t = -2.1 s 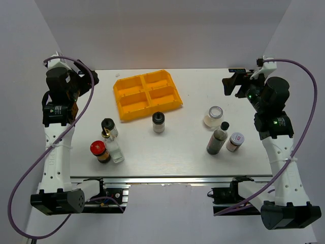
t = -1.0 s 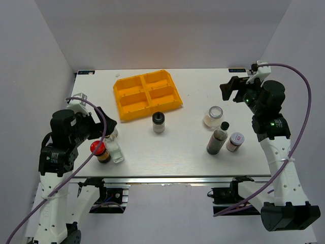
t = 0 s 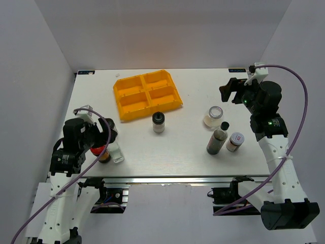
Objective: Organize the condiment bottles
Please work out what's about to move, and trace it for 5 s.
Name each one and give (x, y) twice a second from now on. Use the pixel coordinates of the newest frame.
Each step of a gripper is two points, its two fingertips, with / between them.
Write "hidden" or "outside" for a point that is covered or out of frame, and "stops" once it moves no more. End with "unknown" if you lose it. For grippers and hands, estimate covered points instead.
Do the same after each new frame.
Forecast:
clear glass bottle with gold spout: (113, 147) (113, 147) (117, 145) (133, 137) (133, 118) (135, 99) (134, 74) (135, 76) stops
robot's left gripper: (101, 136)/(116, 132) (103, 134)/(115, 130) (110, 128)/(119, 127) (127, 122)/(135, 121) (123, 99)/(131, 97) (119, 60)/(128, 57) (124, 45)/(131, 43) (127, 54)/(134, 52) (126, 62)/(137, 59) (124, 59)/(140, 55) (117, 58)/(134, 54)
robot's right gripper: (220, 87)/(238, 85) (220, 89)/(238, 87) (221, 89)/(238, 87) (222, 88)/(240, 87) (222, 88)/(241, 86) (221, 89)/(239, 87) (221, 89)/(238, 88) (220, 90)/(238, 89) (220, 92)/(237, 90) (215, 98)/(232, 94) (215, 116)/(233, 115)

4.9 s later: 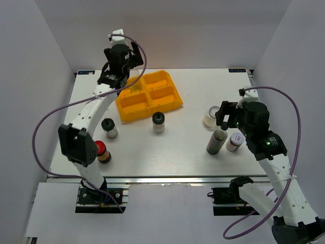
dark sauce bottle with black cap: (217, 140) (217, 140) (215, 135) (190, 111) (143, 96) (125, 88) (119, 77) (121, 79) stops
robot's left gripper: (120, 59)/(137, 54) (103, 86)/(120, 80) (95, 101)/(111, 91) (89, 112)/(104, 100) (74, 115)/(87, 101) (72, 118)/(84, 104) (72, 115)/(84, 102) (73, 115)/(85, 101) (74, 115)/(86, 102) (77, 114)/(89, 102) (78, 113)/(90, 101)
robot's right gripper: (216, 113)/(234, 113) (216, 125)/(230, 125) (217, 124)/(224, 123) (193, 89)/(199, 86) (133, 80)/(138, 75) (115, 77)/(119, 73) (111, 67)/(116, 63) (114, 69)/(118, 65) (115, 77)/(119, 73) (115, 77)/(120, 72) (111, 73)/(119, 65)

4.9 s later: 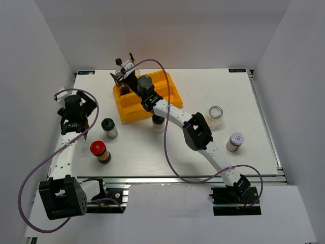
black-capped spice shaker: (110, 128) (110, 128) (110, 128) (110, 128) (110, 128) (115, 126) (115, 126) (115, 126) (118, 111) (128, 100) (129, 103)
robot's left gripper: (78, 113)/(90, 101) (79, 112)/(91, 100) (81, 117)/(92, 104) (88, 127)/(100, 115) (103, 121)/(118, 112) (104, 121)/(120, 114) (106, 125)/(121, 119) (108, 126)/(120, 121) (110, 106)/(122, 101) (120, 102)/(132, 98) (122, 104)/(134, 100)
robot's right gripper: (111, 73)/(119, 65) (104, 74)/(115, 61) (122, 87)/(134, 69) (172, 118)/(188, 111) (183, 120)/(198, 115) (187, 117)/(202, 114) (189, 117)/(204, 113) (192, 115)/(207, 113) (194, 116)/(209, 114) (194, 116)/(209, 114) (181, 124)/(195, 116)

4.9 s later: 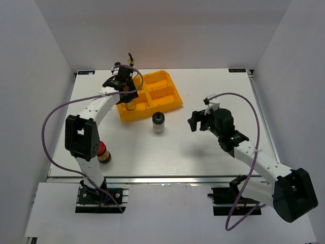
black-capped white shaker: (158, 123) (158, 123) (158, 123) (158, 123) (159, 122) (148, 106) (141, 99) stops
robot's left gripper: (122, 101)/(133, 97) (121, 107)/(134, 102) (112, 102)/(128, 95) (93, 124)/(108, 112) (87, 131)/(102, 118) (90, 137)/(105, 125) (90, 140)/(104, 128) (92, 146)/(106, 134) (91, 149)/(106, 137) (90, 154)/(105, 142) (92, 153)/(107, 142)
robot's right gripper: (188, 120)/(202, 115) (167, 130)/(178, 119) (152, 122)/(162, 111) (151, 121)/(160, 112) (153, 120)/(161, 112) (144, 104)/(152, 96) (133, 96)/(142, 89) (134, 102)/(143, 95) (134, 97)/(146, 88) (154, 101)/(169, 94) (176, 113)/(192, 109)

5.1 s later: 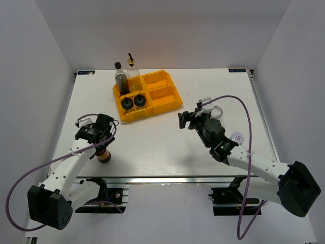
red-lidded sauce jar: (101, 152) (102, 149) (118, 128) (157, 93) (159, 79) hidden (150, 77) (151, 79) (151, 79) hidden (151, 79)
robot's left gripper: (92, 153)/(106, 142) (93, 150)/(105, 141) (108, 128)/(121, 121) (146, 90)/(160, 88) (155, 73)/(168, 73) (148, 67)/(160, 66) (143, 74)/(155, 73) (144, 78)/(157, 77) (144, 73)/(159, 71) (155, 72)/(172, 72) (125, 110)/(142, 106)
robot's right gripper: (178, 113)/(194, 108) (190, 113)/(207, 111) (192, 114)/(208, 112) (198, 114)/(214, 112) (200, 112)/(216, 112) (199, 114)/(214, 113) (198, 114)/(214, 113) (198, 115)/(214, 114) (199, 113)/(216, 113) (225, 121)/(242, 129) (233, 134)/(250, 142)

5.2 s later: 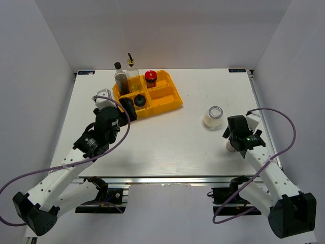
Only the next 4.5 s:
small white-lidded jar: (235, 142) (235, 142) (219, 135) (181, 113) (165, 73) (162, 77) hidden (161, 77) stops
robot's left gripper: (117, 113)/(133, 107) (114, 114)/(130, 107) (113, 113)/(129, 107) (107, 113)/(123, 105) (98, 119)/(112, 108) (96, 119)/(110, 108) (97, 120)/(111, 109) (98, 120)/(113, 109) (104, 122)/(118, 112) (107, 124)/(121, 114)
robot's right gripper: (231, 134)/(247, 142) (232, 135)/(244, 141) (218, 130)/(230, 134) (175, 109)/(186, 106) (161, 69)/(172, 68) (158, 73)/(169, 71) (158, 76)/(168, 74) (158, 66)/(172, 63) (198, 85)/(216, 86) (209, 109)/(225, 110)

